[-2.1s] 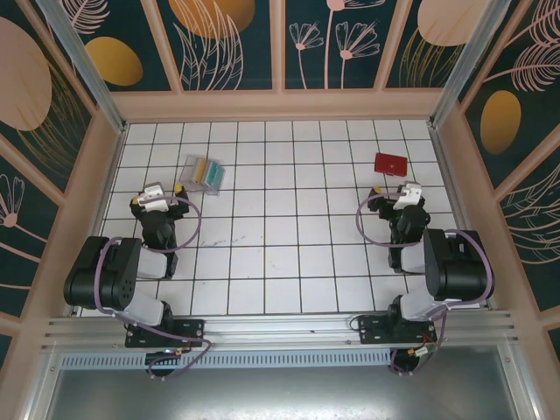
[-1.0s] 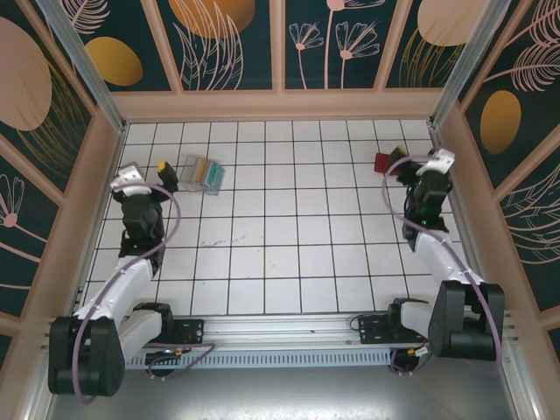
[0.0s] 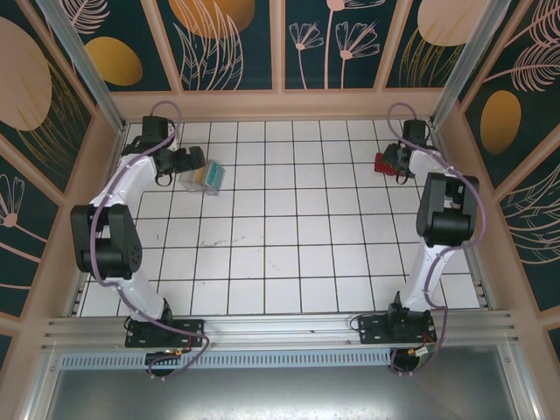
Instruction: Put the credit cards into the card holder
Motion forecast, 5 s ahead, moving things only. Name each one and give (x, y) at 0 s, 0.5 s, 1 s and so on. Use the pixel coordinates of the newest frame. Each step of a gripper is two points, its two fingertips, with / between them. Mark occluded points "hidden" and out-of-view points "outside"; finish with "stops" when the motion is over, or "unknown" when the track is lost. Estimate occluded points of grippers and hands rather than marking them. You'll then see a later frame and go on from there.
red card holder wallet: (390, 165) (390, 165) (343, 182) (280, 215) (270, 226) (274, 226) (282, 226) stops
robot's left gripper: (169, 167)/(197, 160) (167, 178)/(196, 171) (175, 180)/(201, 172) (197, 192)/(218, 184) (243, 231)/(259, 224) (258, 231)/(272, 225) (274, 238)/(288, 233) (263, 225)/(269, 223) (261, 227)/(267, 225) (261, 225)/(266, 222) (259, 222)/(267, 219)
robot's right gripper: (389, 158)/(406, 167) (389, 163)/(400, 167) (345, 174)/(354, 173) (288, 210)/(298, 200) (284, 223)/(297, 226) (284, 219)/(296, 224) (303, 212)/(315, 218) (283, 222)/(294, 220) (279, 224)/(289, 220) (285, 218)/(285, 218) (297, 214)/(298, 214)

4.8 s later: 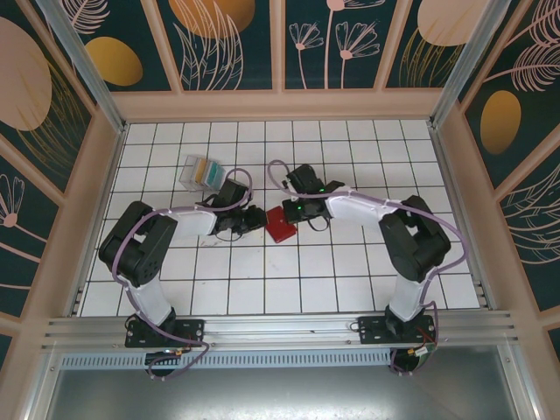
red card holder wallet: (280, 224) (281, 221) (285, 227) (292, 228) (299, 227) (300, 227) stops
robot's left gripper: (260, 223)/(265, 221) (257, 217)/(271, 211) (257, 221)/(270, 214) (261, 222)/(274, 216) (270, 225)/(282, 220) (270, 225)/(283, 220) (272, 223)/(284, 219) (272, 225)/(284, 222) (270, 230)/(282, 226) (277, 229)/(283, 227) (284, 223)/(285, 222)
robot's right gripper: (289, 214)/(289, 214) (292, 212)/(292, 212) (288, 214)/(288, 214) (315, 219)/(315, 219) (333, 222)/(333, 223) (339, 219)/(347, 222) (317, 200)/(335, 201) (299, 216)/(317, 215) (324, 224)/(333, 226) (325, 230)/(330, 231) (320, 229)/(327, 230)

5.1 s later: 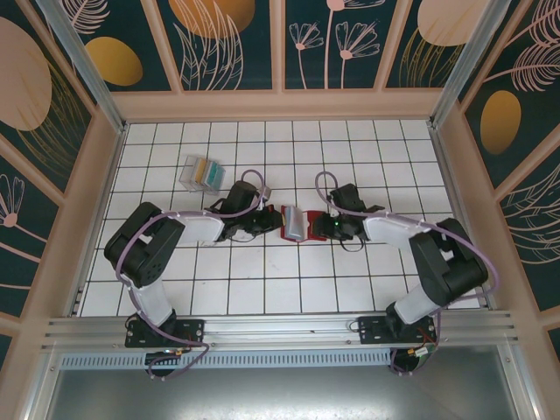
robot's right gripper: (315, 229)/(326, 231) (299, 220)/(318, 218) (291, 228)/(310, 227) (290, 231)/(308, 230) (293, 230)/(309, 231) (291, 232)/(306, 232) (290, 231)/(304, 232) stops

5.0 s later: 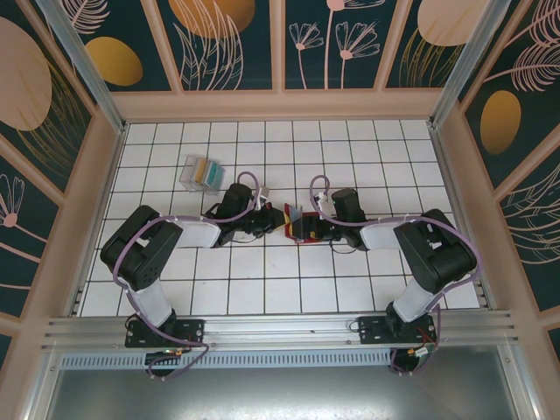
robot's left gripper: (288, 221)/(288, 221) (287, 222)/(289, 221) (287, 224)/(293, 220) (288, 225)/(292, 222) (286, 225)/(292, 222) (285, 227)/(292, 222) (284, 227)/(291, 224) (285, 227)/(289, 224) (285, 226)/(286, 226) (282, 227)/(289, 224) (269, 218)/(278, 214)
robot's right gripper: (290, 230)/(302, 231) (293, 231)/(302, 232) (292, 232)/(301, 232) (293, 234)/(301, 234) (294, 234)/(301, 235) (295, 235)/(301, 236) (296, 235)/(301, 236) (297, 234)/(302, 236) (301, 230)/(312, 231) (303, 211)/(310, 212) (298, 234)/(299, 235)

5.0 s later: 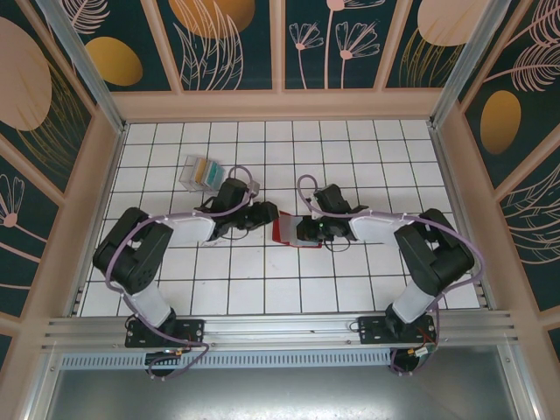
clear plastic box of cards: (202, 175) (202, 175) (202, 175) (202, 175) (202, 175) (204, 172) (228, 175) (268, 180) (279, 178) stops
yellow credit card: (200, 171) hidden hidden (200, 171) (200, 171) (203, 169) (227, 170) (268, 176) (279, 174) hidden hidden
robot's left gripper: (270, 218)/(278, 214) (237, 198)/(249, 192) (195, 161)/(206, 155) (178, 169)/(187, 164) (180, 175)/(185, 172) (186, 174)/(187, 173) (213, 178)/(213, 177) (254, 182)/(257, 180) (251, 179)/(256, 175) (219, 188)/(225, 182) (217, 190)/(224, 184)
robot's right gripper: (298, 234)/(300, 235) (287, 232)/(291, 232) (292, 205)/(300, 205) (305, 197)/(316, 197) (307, 198)/(317, 198) (304, 198)/(314, 198) (308, 195)/(317, 196) (303, 184)/(314, 186) (276, 171)/(291, 173) (270, 175)/(287, 172) (278, 171)/(291, 168)

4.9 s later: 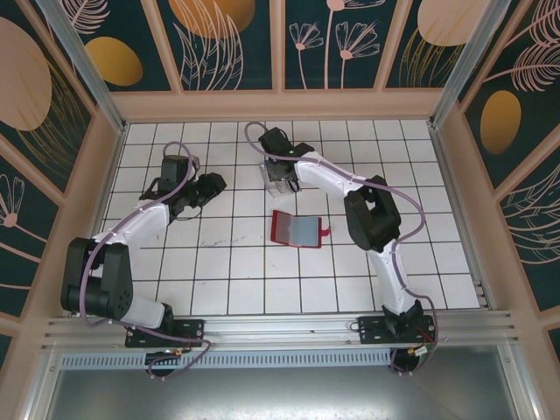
clear plastic box of cards: (280, 178) (284, 177) (285, 176) (285, 176) (285, 176) (285, 176) (285, 176) (286, 175) (286, 173) (291, 172) (291, 172)
robot's left gripper: (217, 189)/(224, 183) (217, 190)/(224, 184) (216, 193)/(223, 188) (216, 193)/(223, 188) (216, 194)/(223, 188) (216, 194)/(223, 188) (216, 194)/(224, 189) (216, 195)/(224, 190) (217, 196)/(224, 190) (223, 200)/(231, 195) (254, 209)/(261, 205)
robot's right gripper: (277, 171)/(291, 168) (281, 170)/(293, 166) (283, 168)/(285, 167) (282, 168)/(282, 168) (277, 171)/(283, 168) (277, 170)/(286, 167) (283, 171)/(292, 167) (284, 168)/(292, 165) (286, 166)/(287, 166) (287, 164)/(287, 164) (305, 183)/(305, 183)

